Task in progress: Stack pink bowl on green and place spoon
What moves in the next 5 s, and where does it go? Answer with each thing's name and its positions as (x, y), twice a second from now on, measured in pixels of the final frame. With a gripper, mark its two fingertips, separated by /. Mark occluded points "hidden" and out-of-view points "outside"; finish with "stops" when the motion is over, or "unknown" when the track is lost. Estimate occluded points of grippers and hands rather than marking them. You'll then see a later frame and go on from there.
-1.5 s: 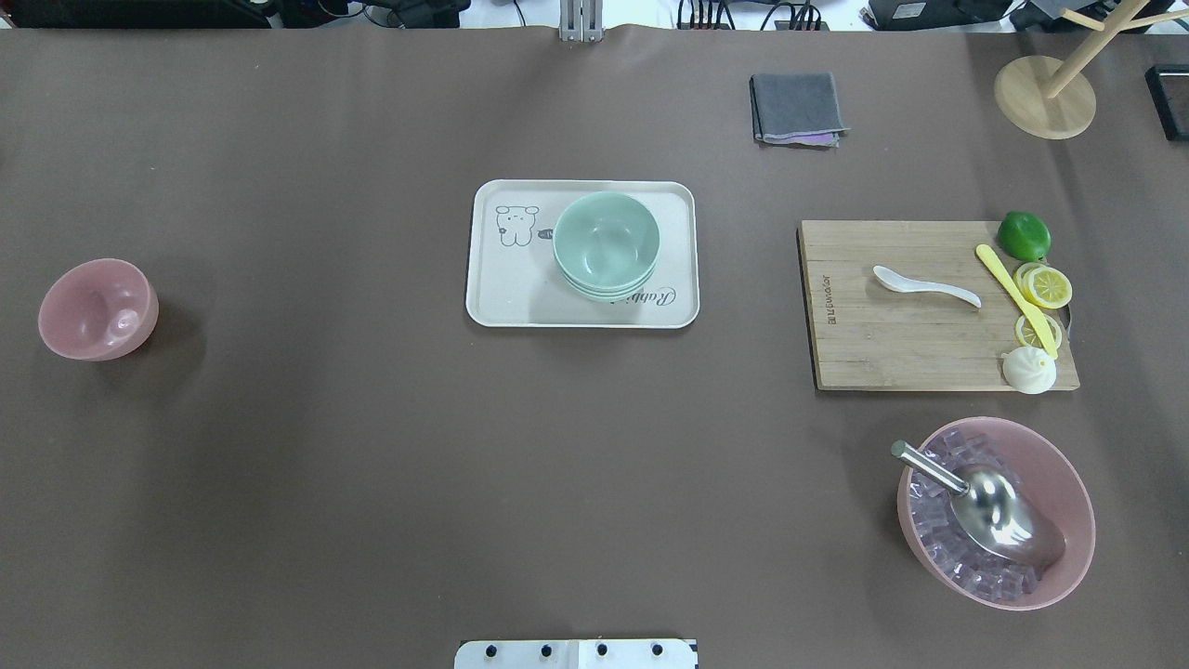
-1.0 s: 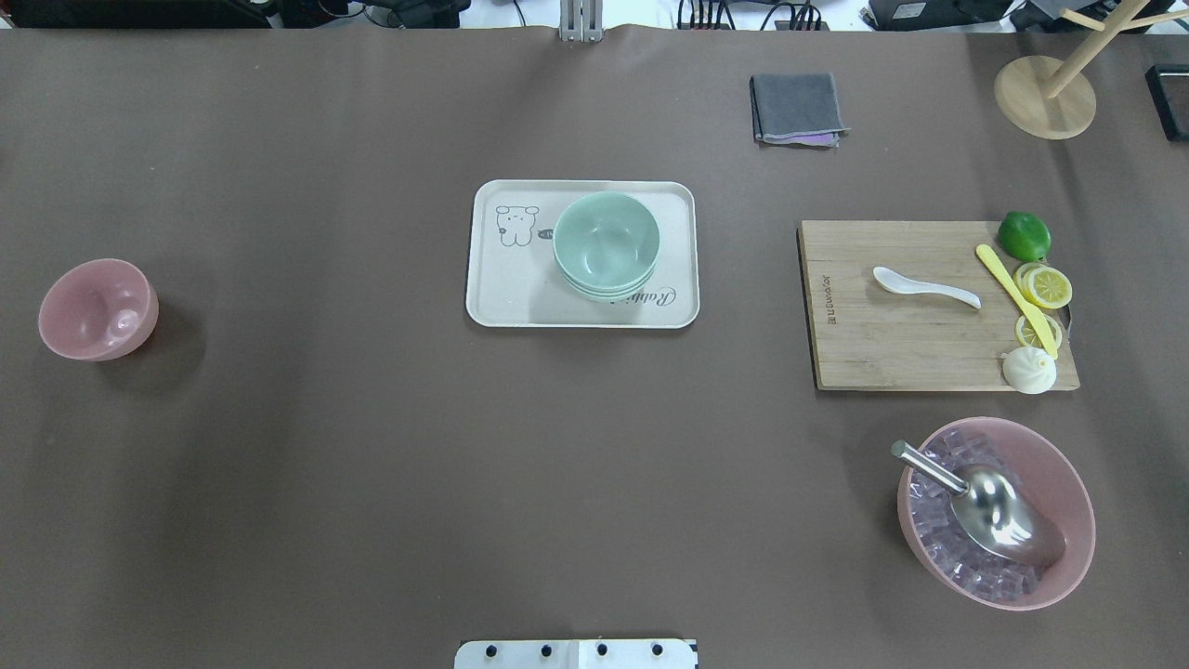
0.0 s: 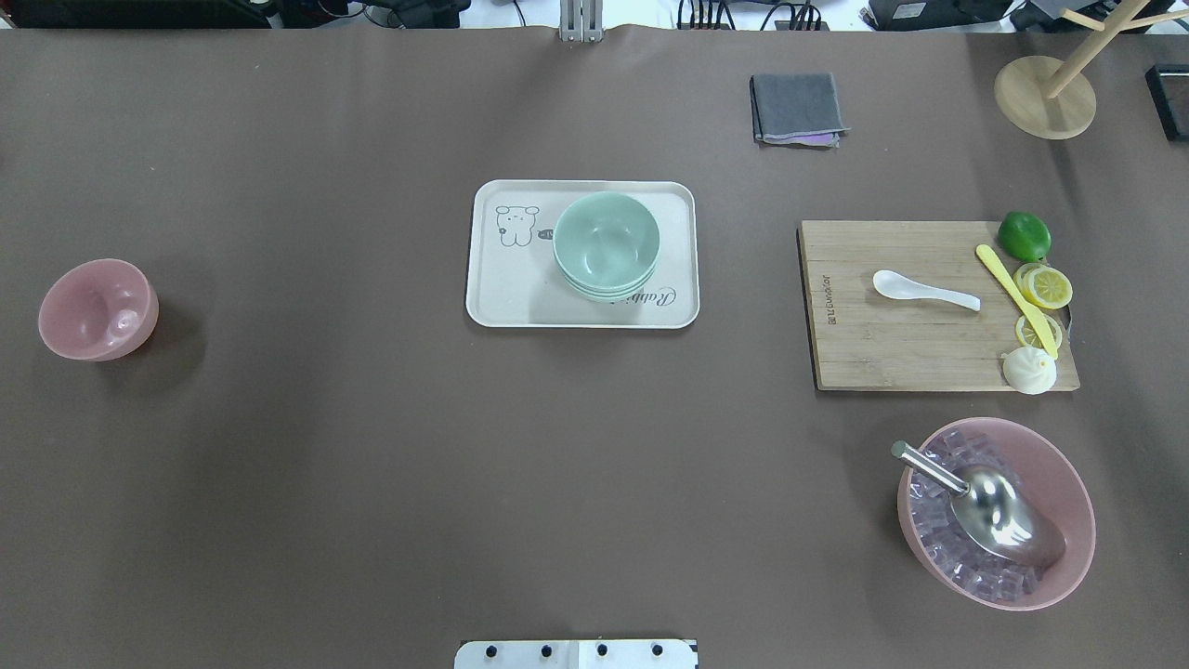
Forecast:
small pink bowl: (98, 310) (98, 310) (98, 310) (98, 310) (98, 310) (99, 310) (120, 303) (251, 253) (383, 203) (527, 199) (614, 207)
robot's left gripper: outside outside outside outside outside/(12, 292) (13, 305)/(59, 313) (61, 303)/(64, 304) (144, 221)/(146, 221) (349, 196)/(351, 195) (513, 223)/(516, 222) (563, 224)/(566, 223)
robot's right gripper: outside outside outside (1166, 285)/outside (1121, 289)/outside stops

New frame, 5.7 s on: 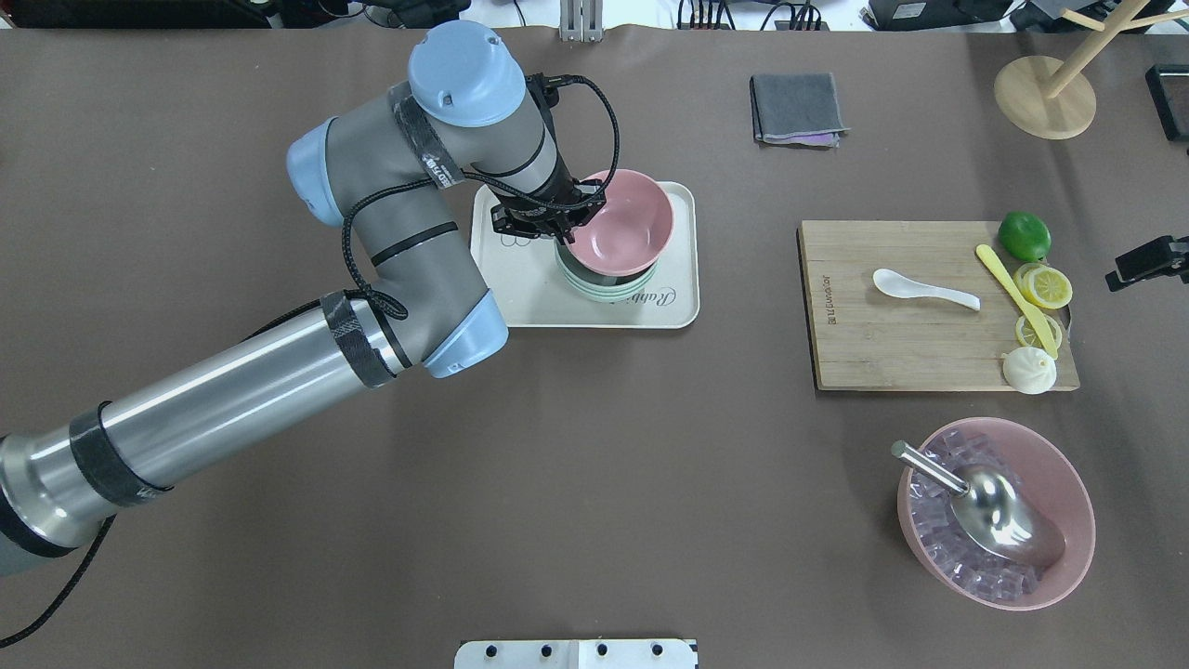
robot's left gripper: (562, 239)/(564, 238) (553, 242)/(556, 242) (551, 245)/(554, 244) (552, 248)/(555, 248) (557, 254)/(560, 253) (545, 253)/(576, 246) (435, 212)/(504, 197) (162, 165)/(227, 168) outside outside outside
robot's right gripper: (1113, 283)/(1181, 276) (1113, 283)/(1181, 276) (1113, 283)/(1181, 276) (1113, 283)/(1181, 276) (1113, 283)/(1181, 276) (1113, 283)/(1181, 276) (1103, 273)/(1170, 265) (1032, 243)/(1096, 232) (945, 241)/(999, 204) (955, 277)/(987, 221) (950, 320)/(969, 268)

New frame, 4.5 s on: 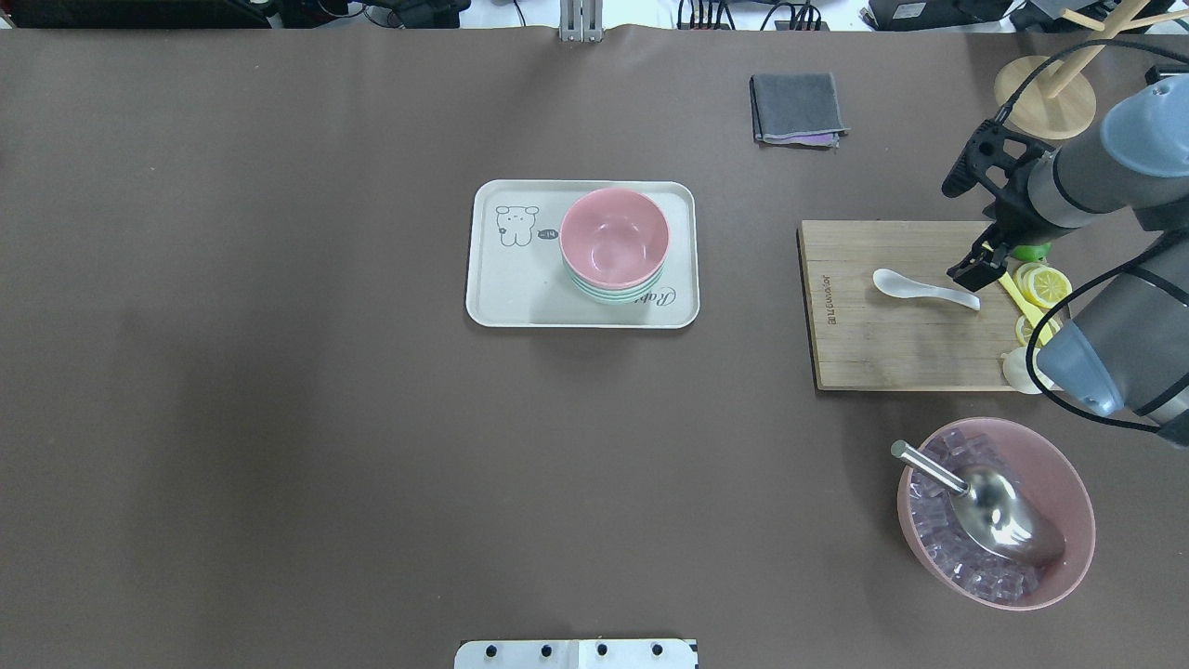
white soup spoon: (921, 288) (921, 288) (921, 288) (921, 286) (912, 280) (818, 246) (708, 230) (639, 227) (620, 238) (622, 256) (622, 264)
robot's right gripper: (954, 272)/(988, 217) (950, 318)/(970, 266) (947, 315)/(957, 284) (947, 307)/(953, 292) (934, 302)/(939, 291) (835, 276)/(845, 270) (711, 257)/(725, 254) (633, 259)/(647, 256) (624, 267)/(638, 265) (623, 271)/(646, 266) (618, 255)/(685, 237)

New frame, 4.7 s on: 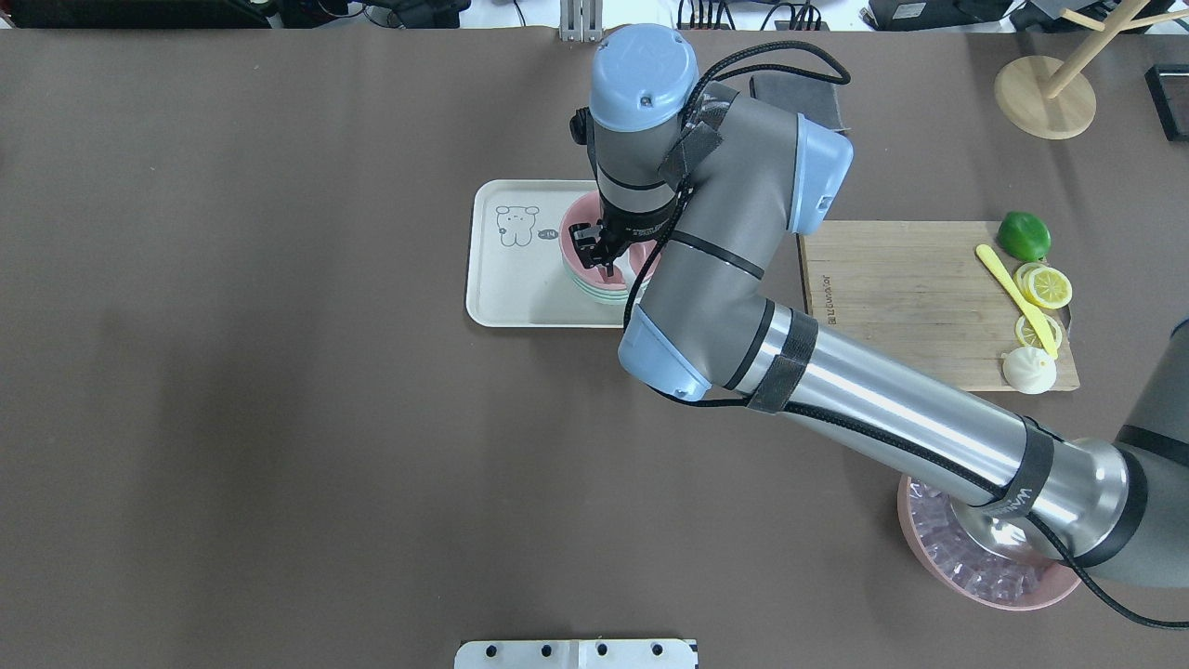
robot's right gripper: (617, 267)/(659, 255) (661, 233)/(731, 217) (851, 143)/(923, 136) (1062, 115)/(1139, 114) outside outside outside stops

